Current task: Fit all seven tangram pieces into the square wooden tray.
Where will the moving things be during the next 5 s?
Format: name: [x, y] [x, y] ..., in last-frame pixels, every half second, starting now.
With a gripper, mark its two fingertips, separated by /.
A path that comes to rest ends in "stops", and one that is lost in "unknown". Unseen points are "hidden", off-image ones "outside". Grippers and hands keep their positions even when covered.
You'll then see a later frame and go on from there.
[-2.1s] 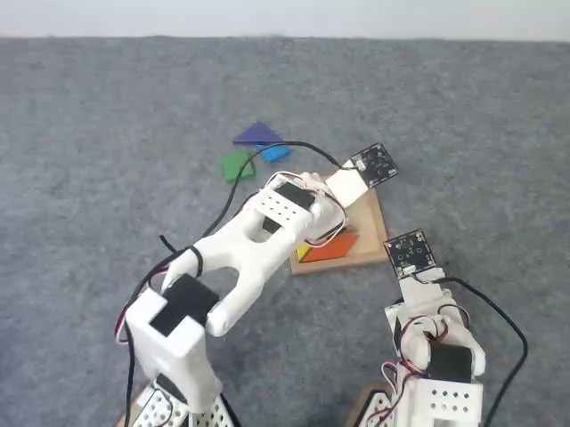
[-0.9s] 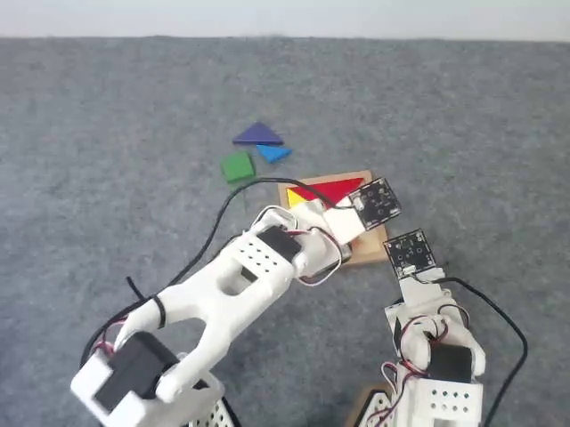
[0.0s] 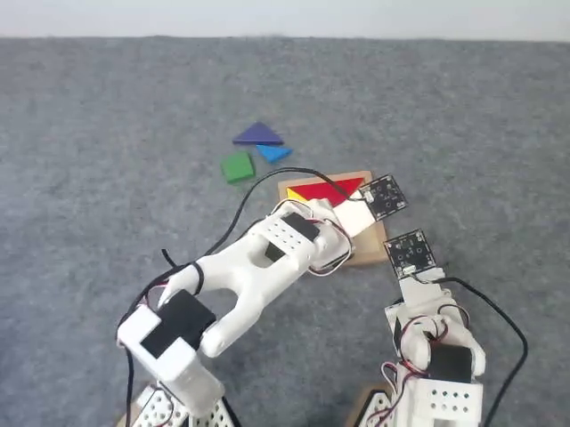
left gripper: [331, 234]/[338, 246] [325, 230]/[333, 241] [334, 220]/[343, 231] [331, 217]/[340, 229] [277, 174]/[292, 182] [239, 156]/[259, 159] [224, 153]/[249, 153] [226, 167]/[258, 169] [225, 169]/[259, 171] [224, 169]/[256, 169] [229, 170]/[260, 171]

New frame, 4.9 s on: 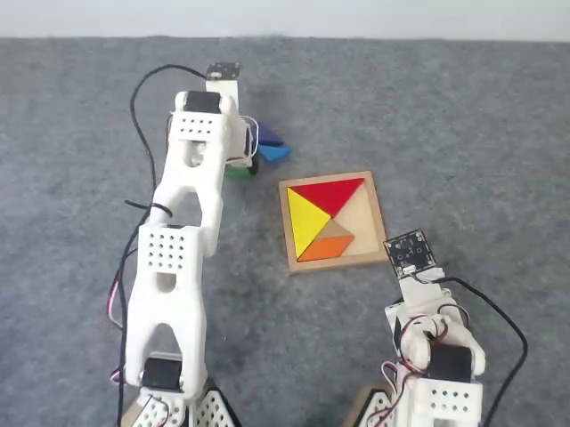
green square piece: [238, 165] [268, 178] [296, 191] [322, 202] [348, 214] [353, 216] stops
left gripper: [223, 168]/[254, 168] [253, 177]/[284, 183] [282, 186]/[311, 197] [308, 196]/[333, 210] [334, 205]/[355, 223] [339, 207]/[360, 227] [339, 207]/[362, 229] [339, 207]/[363, 235] [336, 203]/[360, 228] [322, 193]/[346, 217] [329, 206]/[353, 231]

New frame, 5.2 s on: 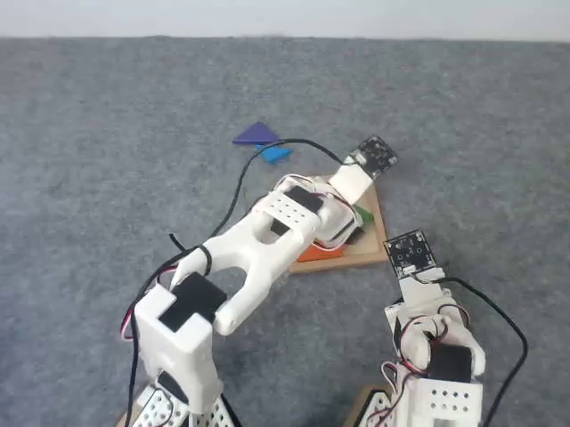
dark blue triangle piece: [258, 135] [258, 135] hidden [258, 135] hidden hidden [253, 201] [232, 223] stops
small light blue triangle piece: [273, 153] [273, 153] hidden [273, 154] [271, 168] hidden hidden [212, 206] [212, 206] [212, 206] hidden
left gripper: [332, 212]/[355, 237] [319, 206]/[344, 231] [249, 145]/[292, 152] [239, 130]/[273, 130] [253, 143]/[276, 151] [262, 160]/[283, 171] [247, 179]/[267, 189] [223, 197]/[242, 206] [210, 187]/[232, 192] [191, 188]/[214, 190] [208, 203]/[232, 208]

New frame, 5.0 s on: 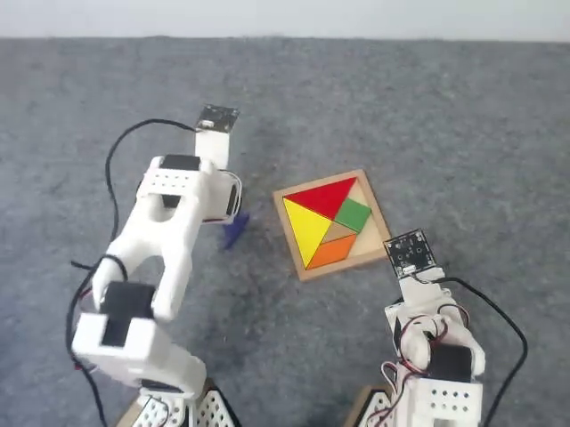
left gripper: [208, 203]/[232, 208] [207, 213]/[237, 214] [216, 220]/[252, 223] [218, 216]/[256, 218] [226, 218]/[265, 221] [229, 221]/[266, 228] [227, 221]/[255, 228] [225, 217]/[250, 224] [250, 235]/[273, 245] [311, 219]/[332, 232] [336, 229]/[356, 243]

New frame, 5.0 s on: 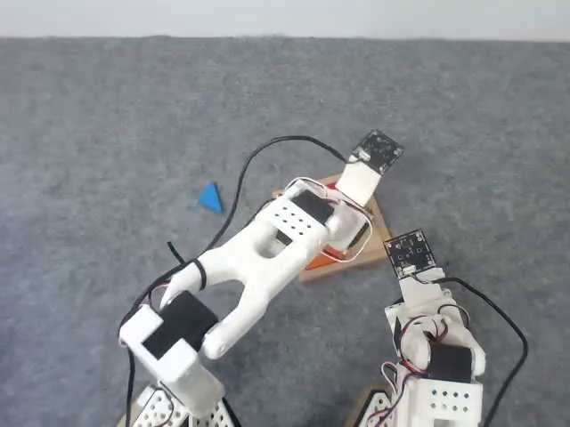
left gripper: [336, 229]/[356, 243] [333, 237]/[353, 252] [333, 239]/[353, 254] [343, 240]/[362, 256] [339, 244]/[358, 260] [314, 250]/[333, 266] [321, 250]/[339, 266] [257, 224]/[281, 230] [193, 197]/[223, 195] [184, 189]/[214, 185] [198, 201]/[228, 199]

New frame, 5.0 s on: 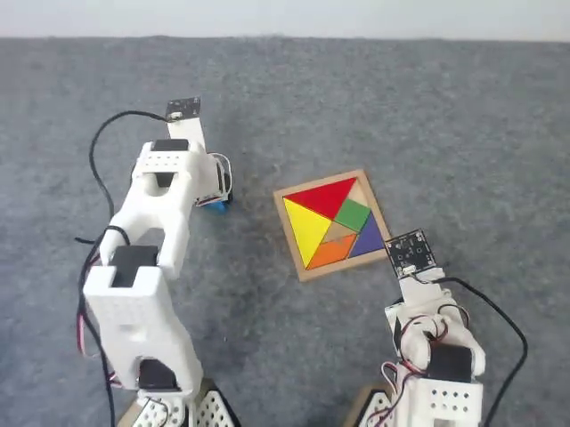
small light blue triangle piece: [215, 200] [220, 202] [224, 204] [234, 210] [241, 215] [243, 218] [242, 224] [238, 223] [239, 224] [237, 238] [237, 238]
left gripper: [198, 201]/[228, 199] [204, 200]/[232, 199] [211, 199]/[235, 199] [223, 204]/[247, 208] [231, 209]/[254, 214] [233, 210]/[255, 215] [230, 213]/[252, 219] [224, 210]/[251, 217] [228, 216]/[252, 222] [233, 218]/[253, 224] [216, 219]/[240, 225]

